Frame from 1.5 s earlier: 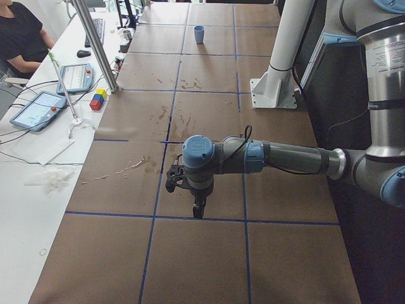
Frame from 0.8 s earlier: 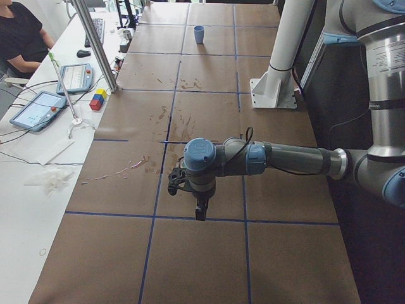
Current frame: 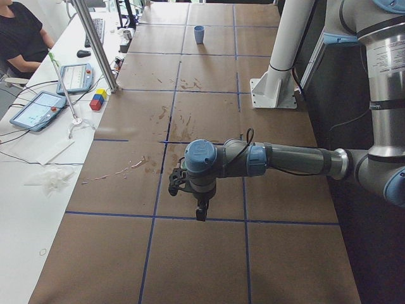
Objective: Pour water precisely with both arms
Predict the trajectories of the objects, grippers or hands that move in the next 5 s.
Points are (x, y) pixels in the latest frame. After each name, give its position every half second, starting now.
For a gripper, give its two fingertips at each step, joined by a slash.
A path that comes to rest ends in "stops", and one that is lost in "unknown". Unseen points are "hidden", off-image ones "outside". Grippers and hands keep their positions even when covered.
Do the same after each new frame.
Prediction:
light green bowl: hidden hidden hidden (195, 171) (195, 171) (195, 171) (195, 171) (194, 166) (192, 160) hidden hidden
robot's left gripper: (204, 216)/(208, 193) (202, 214)/(207, 191) (197, 206)/(202, 185) (195, 195)/(197, 176) (191, 186)/(192, 169) (192, 186)/(193, 171) (193, 183)/(194, 175) (193, 178)/(193, 176) (190, 162)/(190, 162) (188, 134)/(188, 134) (196, 109)/(196, 109)

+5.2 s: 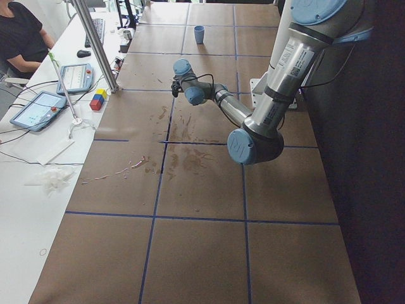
robot's left gripper: (200, 103)/(200, 102) (200, 94)/(200, 94) (200, 92)/(200, 92) (200, 92)/(200, 92) (200, 94)/(200, 94) (199, 95)/(200, 92) (200, 91)/(200, 80) (201, 92)/(201, 80) (199, 94)/(199, 81) (199, 94)/(199, 81) (200, 97)/(200, 83)
robot's right gripper: (216, 1)/outside (216, 1)/outside (216, 1)/outside (216, 1)/outside (216, 1)/outside (216, 1)/outside (215, 4)/outside (213, 11)/(210, 7) (212, 24)/(211, 19) (214, 29)/(213, 23) (213, 31)/(212, 24)

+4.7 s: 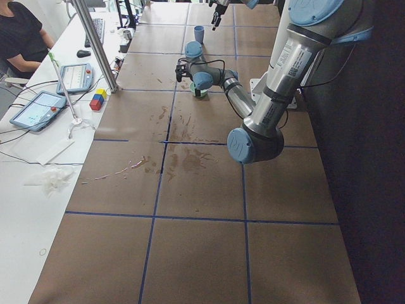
robot's right gripper: (214, 30)/(213, 24) (213, 32)/(212, 25) (211, 32)/(212, 26) (210, 32)/(210, 25) (208, 33)/(208, 25) (207, 35)/(207, 27) (206, 38)/(207, 31) (206, 40)/(206, 32) (205, 39)/(205, 31) (202, 37)/(203, 29) (201, 37)/(202, 30)

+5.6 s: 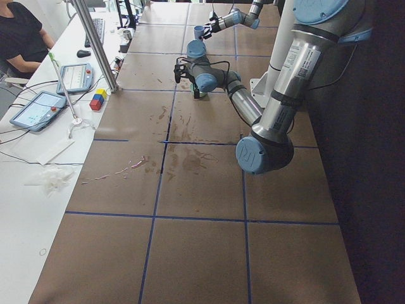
blue cup: (199, 34) (199, 34) (198, 33) (197, 33) (195, 34) (193, 36) (193, 41) (194, 49) (194, 54) (194, 59) (194, 63)
robot's left gripper: (197, 98)/(197, 83) (198, 97)/(197, 83) (197, 98)/(197, 83) (197, 98)/(197, 83) (198, 99)/(197, 85) (198, 101)/(198, 87) (199, 104)/(198, 89) (202, 105)/(201, 91) stops
robot's right gripper: (200, 38)/(201, 30) (199, 38)/(200, 31) (199, 38)/(200, 31) (197, 37)/(198, 30) (196, 35)/(196, 28) (193, 38)/(193, 31) (193, 47)/(192, 39) (195, 57)/(194, 47) (198, 62)/(196, 51) (197, 67)/(195, 56) (196, 71)/(193, 59)

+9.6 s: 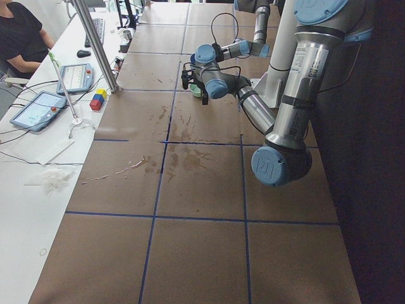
blue cup: (196, 62) (197, 53) (199, 45) (199, 39) (199, 32) (199, 28) (199, 29) stops
robot's right gripper: (197, 70)/(194, 58) (198, 62)/(197, 53) (198, 49)/(197, 43) (197, 36)/(197, 29) (198, 32)/(199, 26) (199, 31)/(200, 25) (199, 32)/(200, 26) (198, 34)/(199, 28) (199, 34)/(200, 27) (198, 32)/(199, 26) (198, 26)/(199, 20)

